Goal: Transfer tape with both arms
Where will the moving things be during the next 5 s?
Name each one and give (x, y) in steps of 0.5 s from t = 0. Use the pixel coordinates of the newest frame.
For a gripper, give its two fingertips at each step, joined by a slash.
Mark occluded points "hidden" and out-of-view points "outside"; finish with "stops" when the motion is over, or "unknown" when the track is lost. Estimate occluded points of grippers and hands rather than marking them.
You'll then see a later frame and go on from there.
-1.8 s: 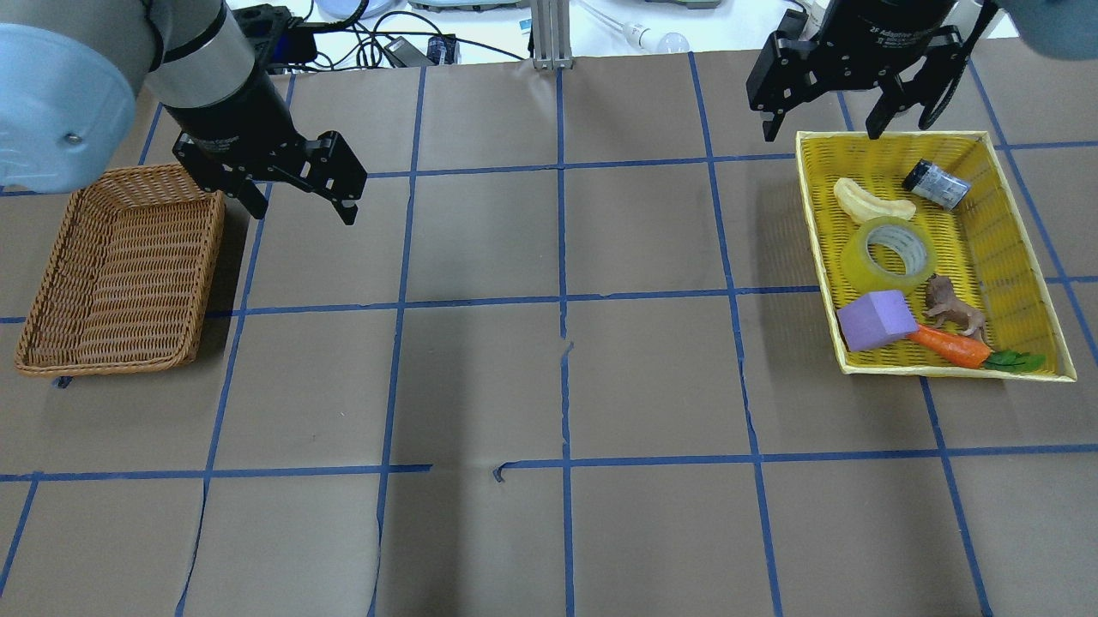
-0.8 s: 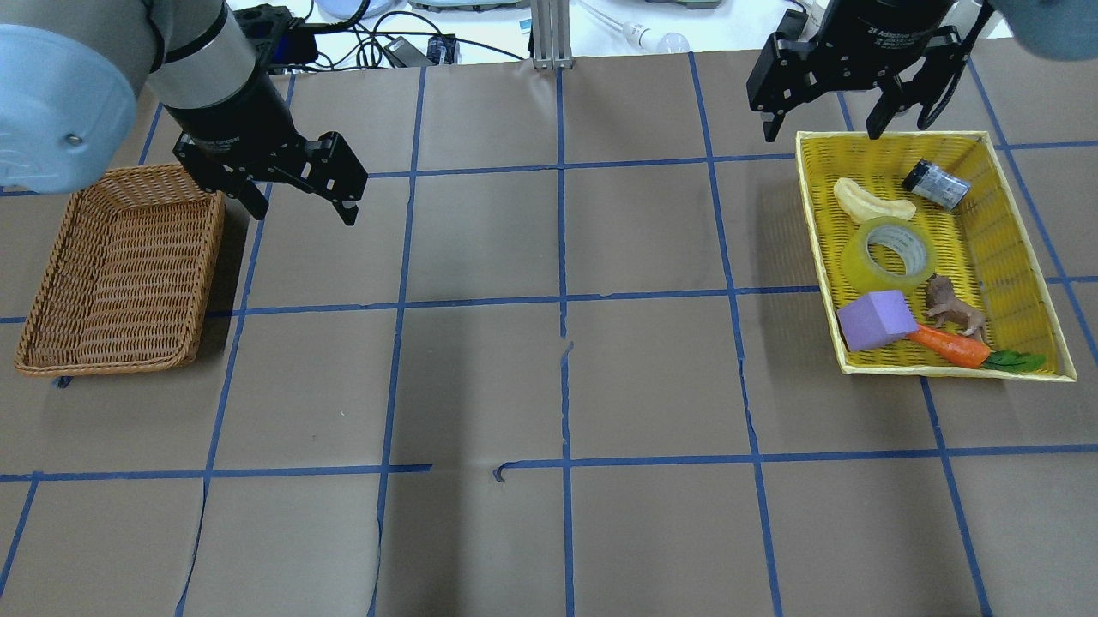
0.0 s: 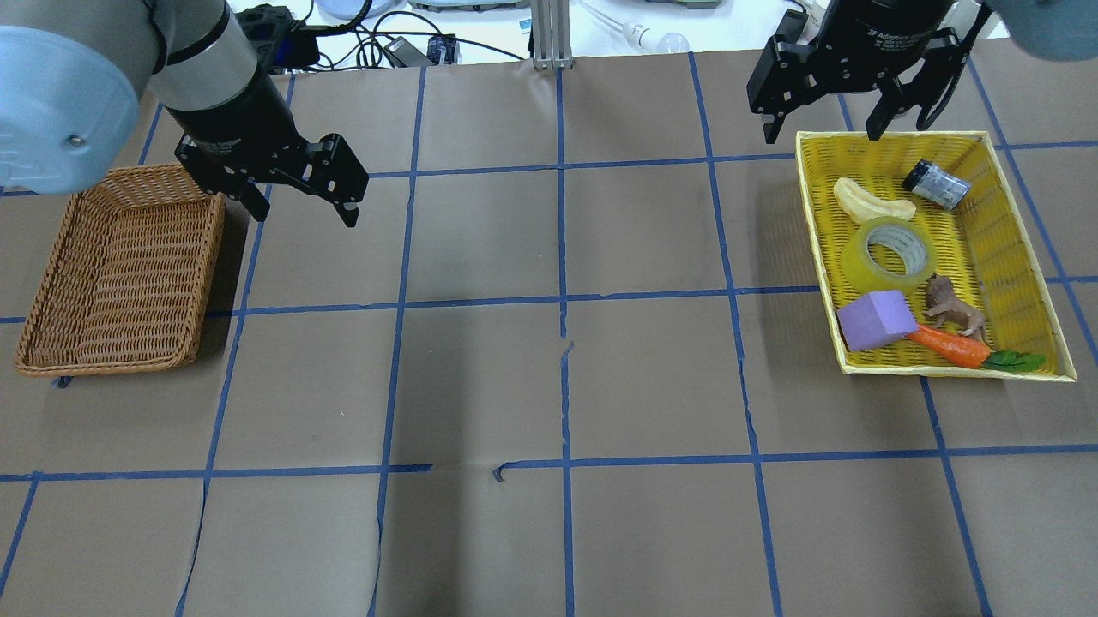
robot's right gripper: (772, 136)/(867, 133) (772, 136)/(867, 134) (772, 137)/(867, 134) (773, 138)/(867, 135) (774, 136)/(868, 133) (776, 132)/(871, 130) (777, 130)/(871, 128) (797, 126)/(890, 125) (890, 144)/(972, 134) (944, 203)/(1007, 184) (907, 248)/(959, 231)

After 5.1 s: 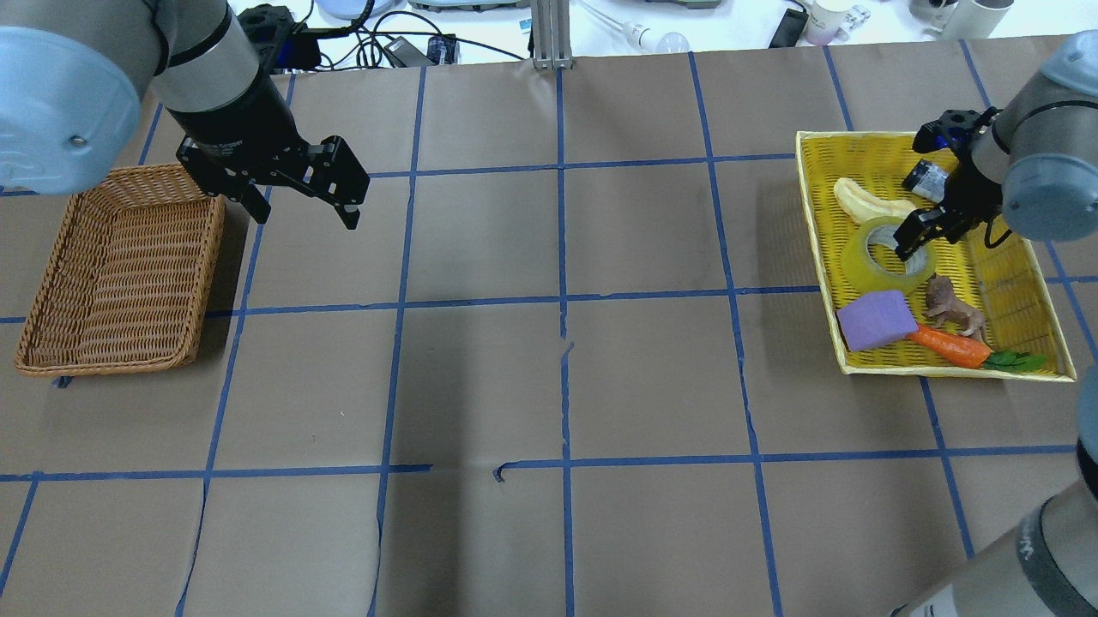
yellow tape roll: (889, 255) (889, 255) (894, 253) (882, 208) (791, 176) (694, 235) (598, 294) (563, 344) (566, 361) stops
robot's right gripper: (903, 252)/(952, 236) (905, 252)/(945, 241) (919, 246)/(931, 243) (922, 199)/(936, 196) (815, 166)/(830, 164) (669, 196)/(683, 196) (589, 291)/(603, 290) (594, 346)/(608, 344) (596, 358)/(610, 356) (581, 336)/(619, 333) (575, 264)/(643, 260)

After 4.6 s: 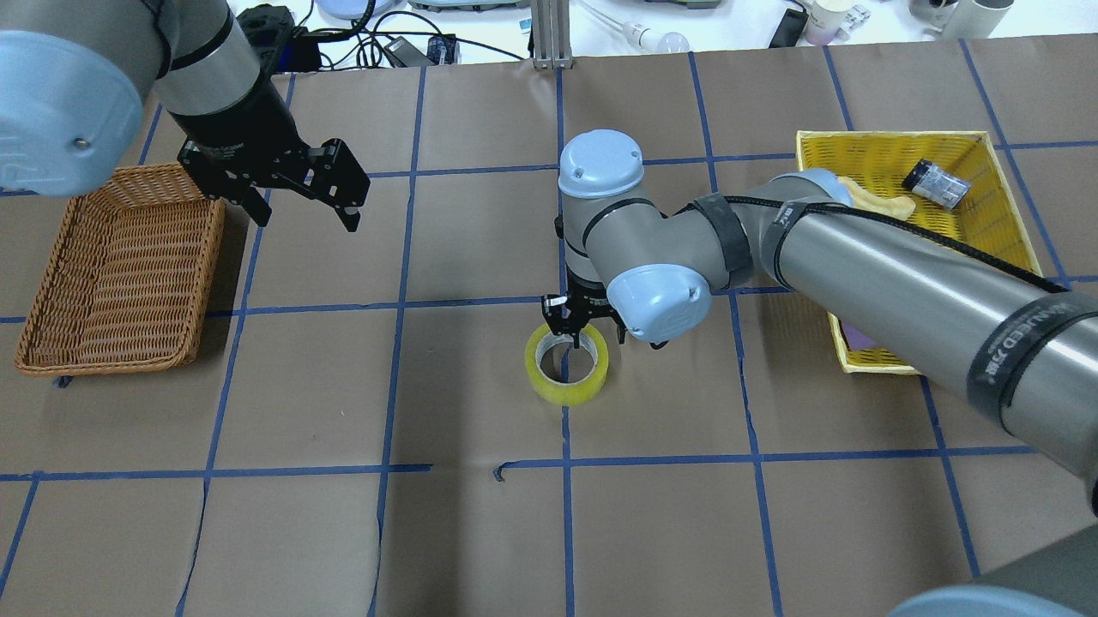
yellow tape roll: (566, 362) (566, 362) (566, 362) (566, 362) (566, 362) (566, 362) (566, 362) (566, 361) (567, 357) (568, 354) (468, 299)
robot's left gripper: (270, 220)/(351, 223) (270, 220)/(352, 222) (279, 226)/(361, 226) (323, 253)/(405, 248) (427, 285)/(504, 279) (476, 312)/(546, 306) (495, 333)/(560, 328) (499, 365)/(562, 362) (507, 360)/(563, 357) (525, 352)/(540, 351) (436, 297)/(451, 299)
robot's right gripper: (575, 323)/(623, 319) (579, 257)/(647, 253) (626, 213)/(698, 210) (697, 157)/(780, 155) (729, 130)/(818, 121) stops

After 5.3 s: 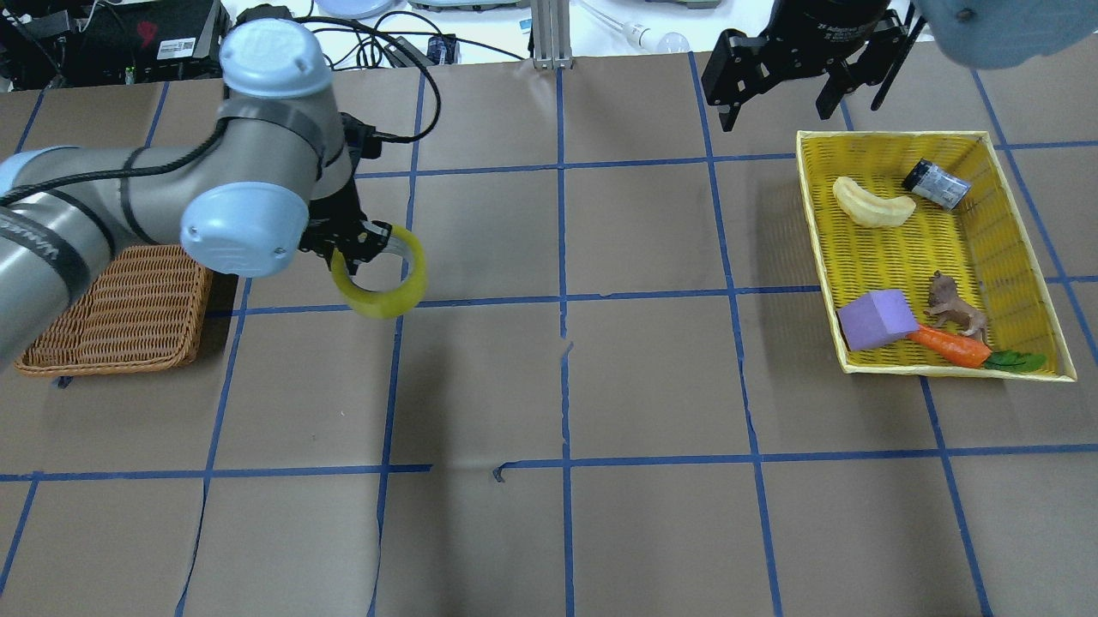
yellow tape roll: (379, 269) (217, 263) (178, 268) (155, 274) (134, 279) stops
robot's left gripper: (341, 267)/(357, 269) (177, 258)/(194, 259) (54, 283)/(71, 286) (60, 284)/(75, 286) (98, 273)/(112, 275) (72, 256)/(124, 262) (105, 219)/(171, 219) (210, 222)/(283, 215) (272, 236)/(353, 231) (288, 246)/(370, 242) (283, 251)/(366, 248)

